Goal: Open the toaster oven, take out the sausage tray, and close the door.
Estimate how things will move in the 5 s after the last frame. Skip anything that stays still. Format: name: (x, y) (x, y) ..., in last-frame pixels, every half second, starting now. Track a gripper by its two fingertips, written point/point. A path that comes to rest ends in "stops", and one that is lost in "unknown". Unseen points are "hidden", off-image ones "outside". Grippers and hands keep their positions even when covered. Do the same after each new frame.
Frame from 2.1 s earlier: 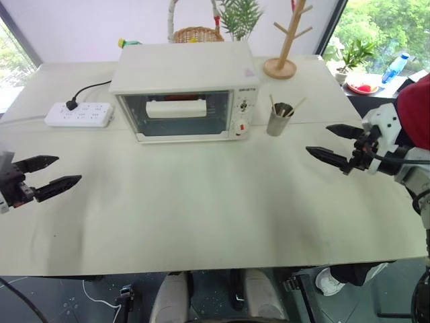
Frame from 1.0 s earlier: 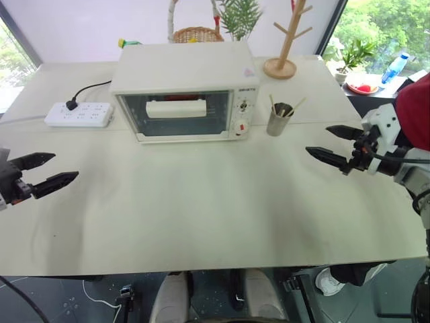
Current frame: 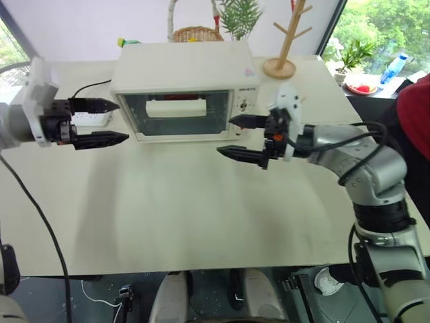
glass toaster oven door: (177, 114) (177, 114) (175, 114) (171, 123) (171, 131) (173, 137) (177, 152) (181, 162) stops
left gripper: (120, 107)/(130, 137) (119, 108)/(126, 133) (116, 103)/(124, 127) (122, 99)/(128, 114) (130, 109)/(133, 111) (136, 126)/(139, 128) (145, 154)/(148, 155) (149, 172)/(152, 171) (146, 161)/(148, 159) (123, 140)/(126, 138) (120, 139)/(123, 138)
right gripper: (228, 120)/(216, 149) (214, 113)/(198, 137) (202, 101)/(185, 135) (199, 124)/(184, 154) (199, 137)/(184, 167) (209, 145)/(195, 175) (248, 161)/(235, 190) (255, 147)/(239, 173) (244, 133)/(228, 161) (221, 117)/(205, 140) (203, 116)/(191, 132)

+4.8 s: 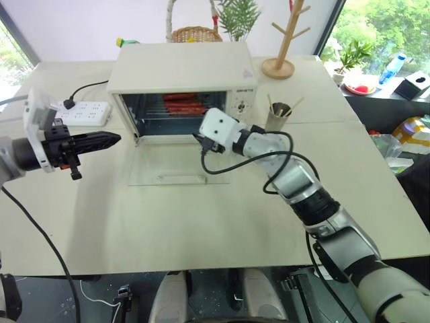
glass toaster oven door: (180, 163) (179, 163) (178, 163) (178, 164) (177, 162) (177, 162) (174, 163) (172, 162) stops
metal baking tray: (177, 108) (176, 108) (174, 108) (174, 107) (174, 106) (175, 107) (173, 108) (171, 110) (170, 113) (169, 114) (171, 120)
red sausage: (179, 97) (179, 97) (178, 96) (177, 96) (178, 95) (178, 95) (175, 96) (173, 98) (171, 101) (170, 103) (172, 111)
red sausage: (183, 104) (182, 104) (181, 104) (180, 103) (181, 102) (181, 103) (178, 104) (176, 107) (175, 110) (174, 112) (176, 121)
red sausage: (186, 110) (185, 110) (184, 110) (183, 109) (185, 108) (185, 109) (182, 110) (180, 113) (179, 116) (177, 119) (179, 127)
left gripper: (119, 139)/(122, 137) (122, 140)/(124, 138) (125, 141)/(127, 140) (125, 139)/(127, 138) (124, 139)/(127, 138) (130, 119)/(133, 117) (139, 99)/(142, 97) (143, 95)/(146, 93) (144, 96)/(148, 94) (146, 96)/(149, 94) (148, 95)/(151, 93)
right gripper: (206, 116)/(192, 134) (199, 114)/(190, 129) (193, 112)/(187, 124) (195, 108)/(189, 120) (193, 112)/(191, 117) (192, 113)/(191, 116) (189, 114)/(189, 117) (187, 118)/(187, 121) (186, 121)/(185, 124) (184, 124)/(184, 127) (186, 133)/(186, 136)

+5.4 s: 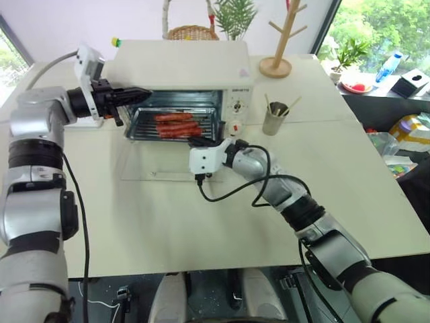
metal baking tray: (173, 124) (177, 131) (179, 142) (178, 153) (174, 160) (173, 169) (174, 180) (174, 178) (170, 177) (145, 174) (82, 170)
red sausage: (173, 117) (178, 123) (177, 132) (173, 142) (169, 148) (168, 156) (169, 167) (174, 169) (172, 171) (148, 167) (88, 165)
red sausage: (177, 127) (183, 133) (184, 144) (182, 154) (179, 161) (180, 169) (183, 179) (183, 177) (179, 176) (157, 172) (99, 167)
red sausage: (181, 133) (188, 140) (190, 150) (190, 160) (188, 167) (189, 174) (192, 184) (194, 185) (192, 185) (172, 179) (114, 169)
left gripper: (149, 94)/(153, 92) (149, 95)/(153, 93) (141, 105)/(145, 103) (121, 135)/(124, 134) (108, 162)/(112, 160) (126, 180)/(132, 176) (142, 190)/(150, 184) (148, 189)/(152, 185) (147, 189)/(150, 187) (126, 190)/(129, 188) (64, 194)/(66, 191)
right gripper: (187, 139)/(188, 142) (196, 146)/(197, 149) (199, 156)/(200, 159) (199, 165)/(200, 168) (198, 171)/(200, 173) (199, 177)/(200, 180) (203, 186)/(204, 189) (203, 185)/(205, 187) (206, 178)/(207, 188) (221, 174)/(223, 191) (238, 176)/(239, 185)

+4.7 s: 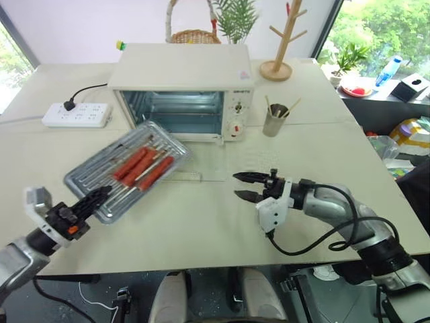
glass toaster oven door: (176, 160) (177, 160) (173, 161) (171, 159) (165, 155) (167, 120) (169, 113) (169, 111) (168, 111) (170, 111) (174, 110)
metal baking tray: (128, 172) (42, 168) (36, 166) (32, 167) (22, 165) (40, 172) (119, 190) (161, 195) (175, 194) (182, 195) (185, 194)
red sausage: (130, 164) (51, 166) (45, 164) (41, 164) (31, 162) (53, 169) (130, 189) (167, 196) (179, 197) (185, 198) (188, 198)
red sausage: (140, 168) (63, 167) (56, 161) (52, 162) (42, 160) (64, 168) (138, 192) (172, 202) (182, 204) (187, 206) (190, 206)
red sausage: (156, 173) (77, 165) (69, 158) (65, 159) (55, 157) (76, 166) (148, 195) (180, 208) (189, 212) (193, 213) (196, 213)
left gripper: (110, 190)/(112, 187) (25, 198)/(26, 194) (26, 194)/(27, 191) (21, 195)/(21, 192) (11, 193)/(12, 190) (33, 198)/(34, 195) (101, 206)/(103, 204) (135, 201)/(138, 199) (147, 193)/(150, 192) (124, 179)/(133, 182) (96, 148)/(110, 166)
right gripper: (232, 176)/(234, 192) (243, 176)/(244, 178) (222, 173)/(223, 175) (224, 171)/(224, 173) (209, 172)/(210, 174) (202, 133)/(203, 135) (219, 139)/(220, 141) (242, 155)/(243, 157) (263, 166)/(264, 168) (270, 171)/(271, 173) (282, 171)/(282, 173)

